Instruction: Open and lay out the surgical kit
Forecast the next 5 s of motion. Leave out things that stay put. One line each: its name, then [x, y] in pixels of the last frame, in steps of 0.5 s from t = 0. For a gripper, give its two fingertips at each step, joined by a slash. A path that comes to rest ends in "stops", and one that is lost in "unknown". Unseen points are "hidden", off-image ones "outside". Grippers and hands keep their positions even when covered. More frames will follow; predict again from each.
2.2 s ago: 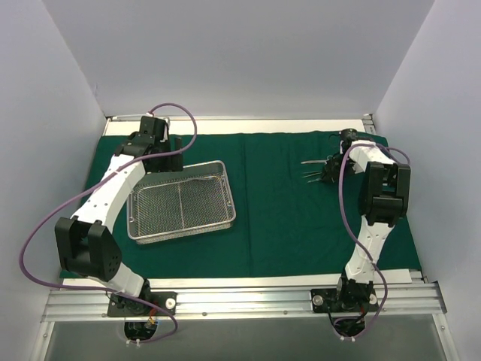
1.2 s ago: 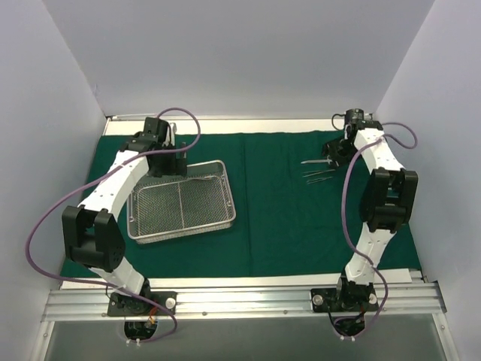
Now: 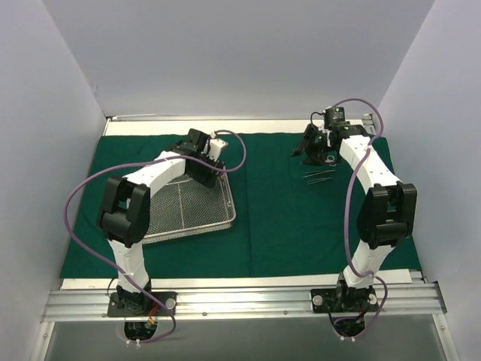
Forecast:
steel scalpel handle: [200, 178] [200, 178] [199, 178] [196, 181] [190, 173] [207, 153] [220, 151] [224, 148] [235, 151] [240, 174] [246, 196]
left gripper: [213, 187]/[203, 180] [208, 187]/[201, 179] [208, 182]/[204, 178] [207, 179]/[204, 177] [204, 168]/[201, 167] [212, 139]/[210, 141] [222, 135]/[220, 137] [225, 130]/[223, 132] [218, 139]/[209, 148] [223, 165]/[202, 169] [225, 201]/[203, 207]
right gripper: [292, 155]/[309, 164] [289, 160]/[307, 169] [289, 162]/[306, 170] [289, 164]/[306, 172] [285, 160]/[301, 168] [259, 147]/[270, 154] [237, 142]/[240, 147] [223, 146]/[220, 154] [233, 156]/[231, 162] [239, 181]/[237, 186] [245, 203]/[243, 208]

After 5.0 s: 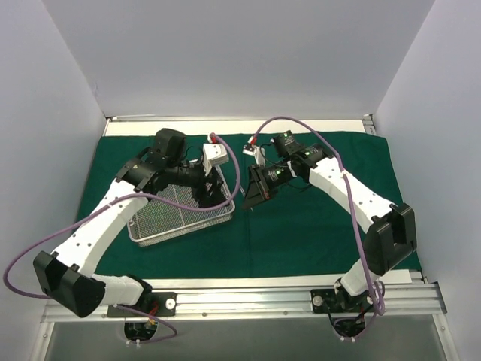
steel scalpel handle: [246, 196] [239, 207] [236, 211] hidden hidden [224, 157] [220, 144] [224, 146] [237, 145] stops
left gripper: [225, 201]/[203, 207] [223, 206]/[202, 217] [225, 212]/[204, 220] [232, 209]/[225, 215] [227, 184]/[223, 188] [221, 158]/[218, 160] [216, 147]/[213, 148] [218, 147]/[214, 149] [219, 148]/[193, 135] [224, 150]/[193, 135] [230, 149]/[202, 141]
right gripper: [245, 203]/[243, 208] [237, 211]/[235, 216] [235, 213]/[234, 218] [235, 208]/[239, 219] [238, 182]/[249, 192] [240, 153]/[258, 163] [221, 137]/[242, 155] [220, 144]/[227, 150] [234, 142]/[238, 147] [238, 139]/[241, 143] [238, 137]/[241, 142]

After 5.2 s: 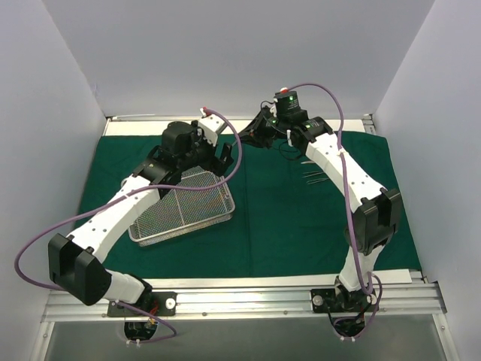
steel scalpel handle: [237, 141] [234, 141] hidden hidden hidden hidden hidden [245, 166] [293, 176] [317, 189] [319, 191]
left gripper: [232, 149]/[204, 143] [228, 148]/[216, 146] [229, 146]/[226, 145] [234, 141]/[231, 139] [233, 139]/[230, 138] [234, 140]/[231, 138] [231, 141]/[221, 139] [221, 143]/[197, 139] [203, 157]/[177, 157] [195, 160]/[170, 162] [193, 157]/[168, 159]
right gripper: [238, 136]/[240, 141] [233, 134]/[240, 142] [232, 132]/[242, 145] [235, 131]/[244, 146] [237, 132]/[244, 149] [236, 132]/[242, 147] [240, 142]/[245, 152] [245, 157]/[247, 163] [294, 172]/[296, 176] [318, 185]/[321, 189] [319, 187]/[321, 191]

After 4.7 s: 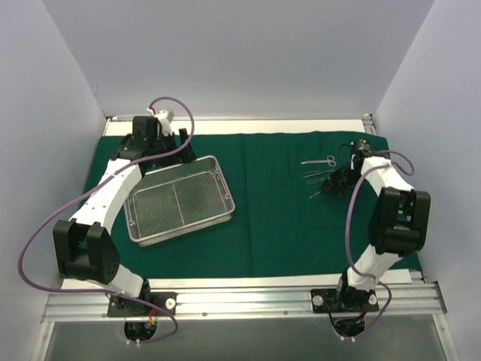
right gripper: [320, 189]/[322, 193] [318, 187]/[320, 190] [318, 185]/[320, 189] [321, 186]/[323, 190] [321, 186]/[323, 190] [324, 180]/[328, 189] [327, 174]/[334, 189] [323, 175]/[329, 190] [320, 180]/[324, 190] [320, 185]/[322, 189] [320, 185]/[322, 188]

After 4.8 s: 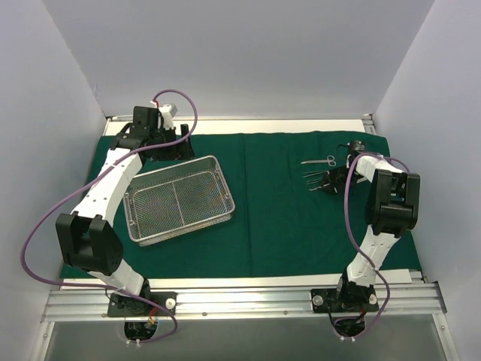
steel scalpel handle: [321, 187] [313, 178] [283, 147] [260, 130] [244, 127] [240, 128] [230, 130] hidden hidden hidden hidden
left gripper: [194, 156]/[168, 158] [200, 156]/[175, 158] [219, 157]/[194, 158] [233, 156]/[210, 156] [243, 152]/[223, 152] [240, 150]/[233, 149] [229, 150]/[225, 150] [228, 147]/[224, 146] [228, 147]/[225, 147] [230, 149]/[227, 148] [229, 152]/[221, 151]
right gripper: [320, 185]/[322, 189] [312, 176]/[314, 180] [282, 146]/[283, 149] [258, 130]/[259, 134] [241, 128]/[242, 132] [236, 131]/[238, 134] [232, 129]/[242, 137] [231, 130]/[241, 139] [229, 131]/[236, 140] [230, 132]/[235, 138] [233, 137]/[236, 142]

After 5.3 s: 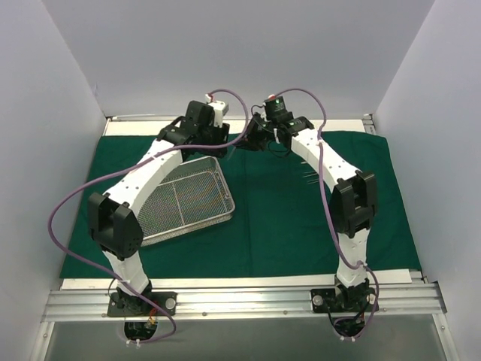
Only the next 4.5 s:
steel scalpel handle: [234, 150] [283, 166] [317, 180] [323, 187] stops
left gripper: [226, 154]/[213, 154] [210, 155]/[195, 157] [198, 155]/[182, 158] [194, 154]/[178, 157] [192, 155]/[176, 158] stops
right gripper: [234, 142]/[237, 147] [284, 161]/[286, 165] [319, 177]/[320, 181] [325, 184]/[327, 188] [323, 185]/[325, 189] [324, 183]/[326, 187] [327, 183]/[329, 188] [328, 177]/[332, 188] [327, 172]/[333, 187] [325, 172]/[331, 188]

